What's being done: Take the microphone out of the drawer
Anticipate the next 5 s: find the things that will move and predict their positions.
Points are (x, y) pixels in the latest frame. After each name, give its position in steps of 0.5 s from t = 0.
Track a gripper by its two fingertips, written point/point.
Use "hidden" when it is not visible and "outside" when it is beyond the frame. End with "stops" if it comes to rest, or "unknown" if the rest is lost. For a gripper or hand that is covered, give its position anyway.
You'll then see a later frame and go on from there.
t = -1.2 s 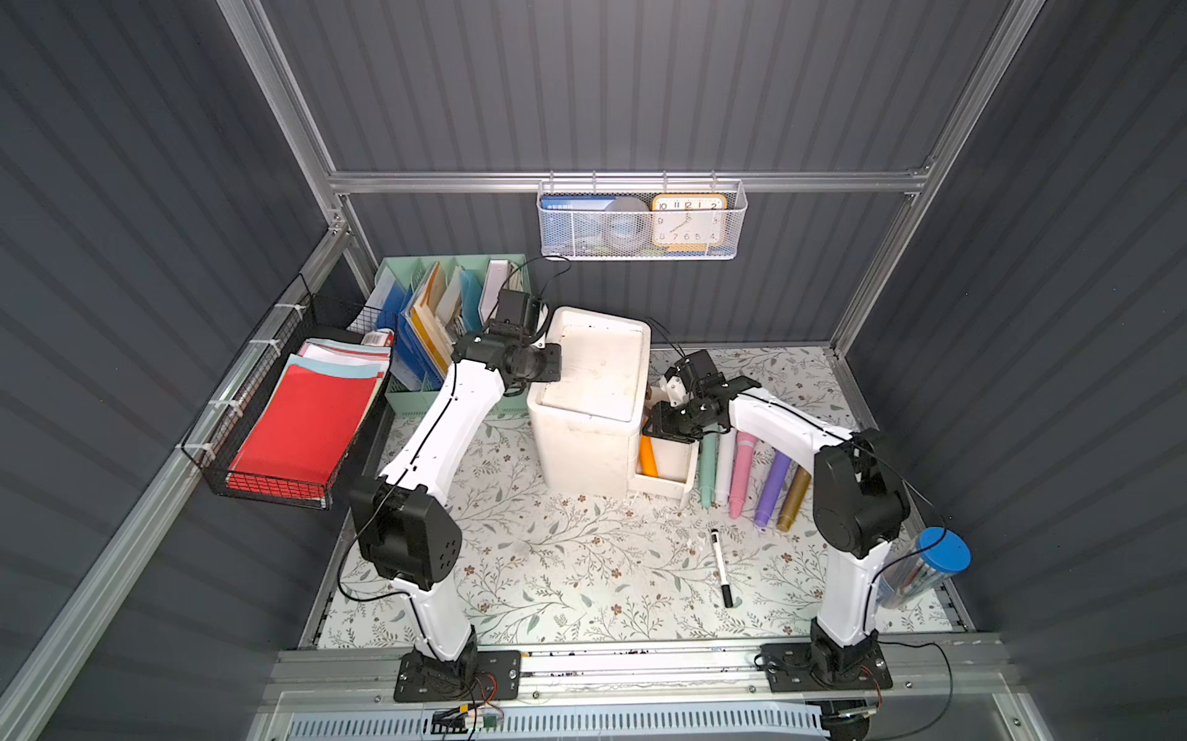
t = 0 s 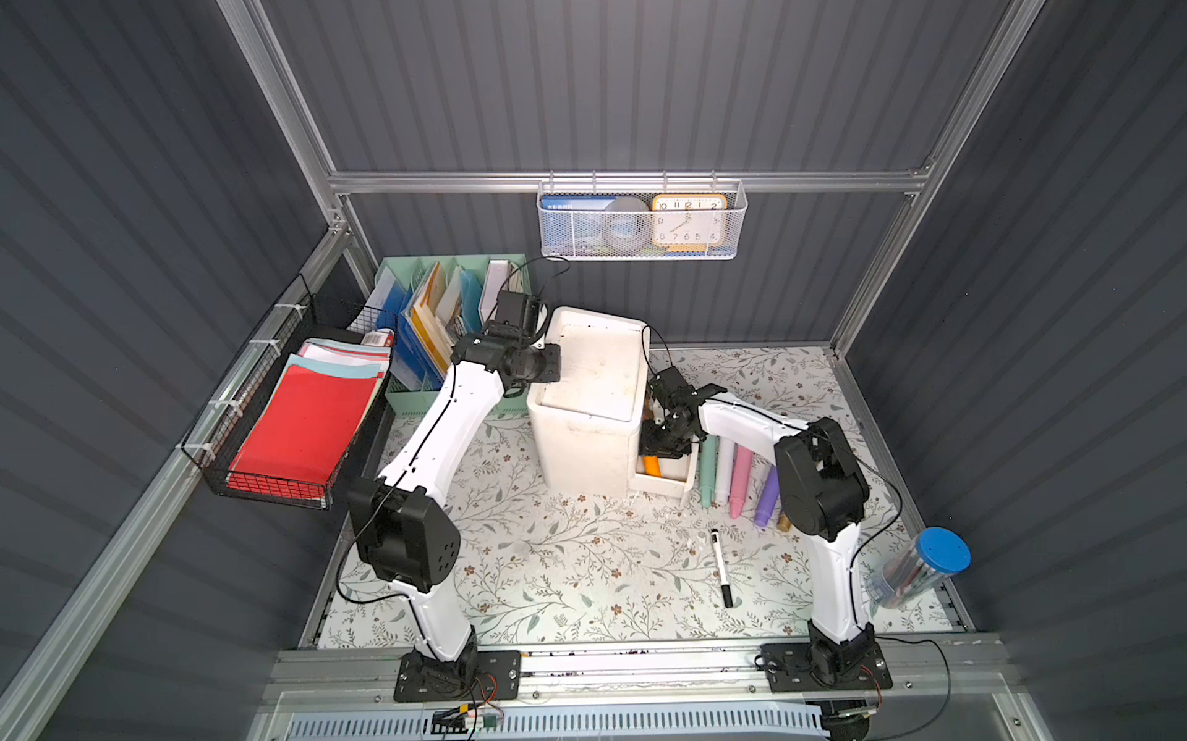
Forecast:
orange microphone: (651, 435) (654, 435) (662, 430) (674, 416) (736, 408) (798, 435) (827, 468) (818, 480) (812, 485) stops
right gripper: (644, 448)/(658, 448) (646, 447)/(661, 447) (654, 440)/(669, 439) (667, 429)/(682, 423) (726, 425)/(742, 422) (787, 448)/(803, 449) (814, 474)/(831, 481) (805, 483)/(824, 492) (799, 485)/(819, 495) (772, 462)/(784, 449) (721, 444)/(731, 428)

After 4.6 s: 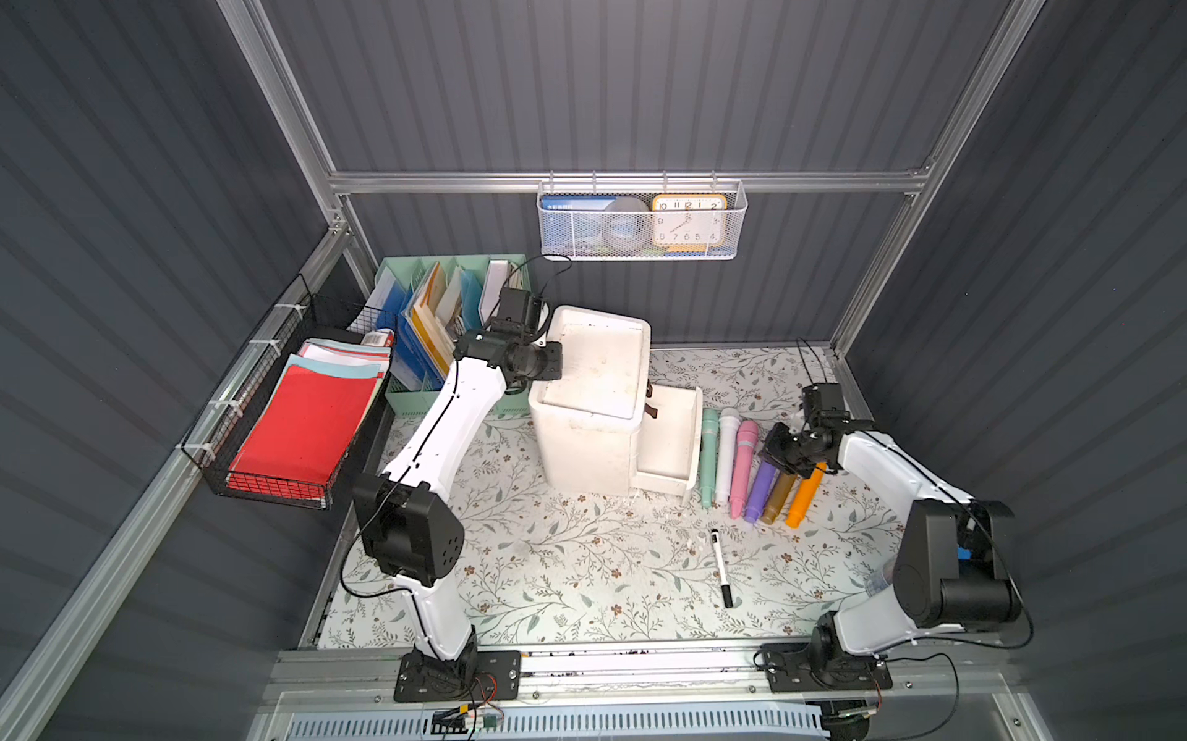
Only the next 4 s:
white plastic drawer: (668, 441) (668, 441) (645, 437) (622, 435) stops
left gripper: (560, 376)/(562, 345) (560, 376)/(562, 345) (560, 376)/(562, 345) (560, 376)/(562, 345) (569, 363)/(569, 333) (567, 378)/(565, 349) (528, 461)/(527, 433) (509, 491)/(508, 463) (504, 485)/(501, 458)
right gripper: (766, 456)/(775, 437) (710, 441)/(720, 426) (677, 436)/(683, 426) (652, 433)/(658, 424) (675, 432)/(678, 416) (732, 440)/(732, 414) (761, 464)/(764, 440) (771, 474)/(774, 449) (768, 472)/(770, 448)

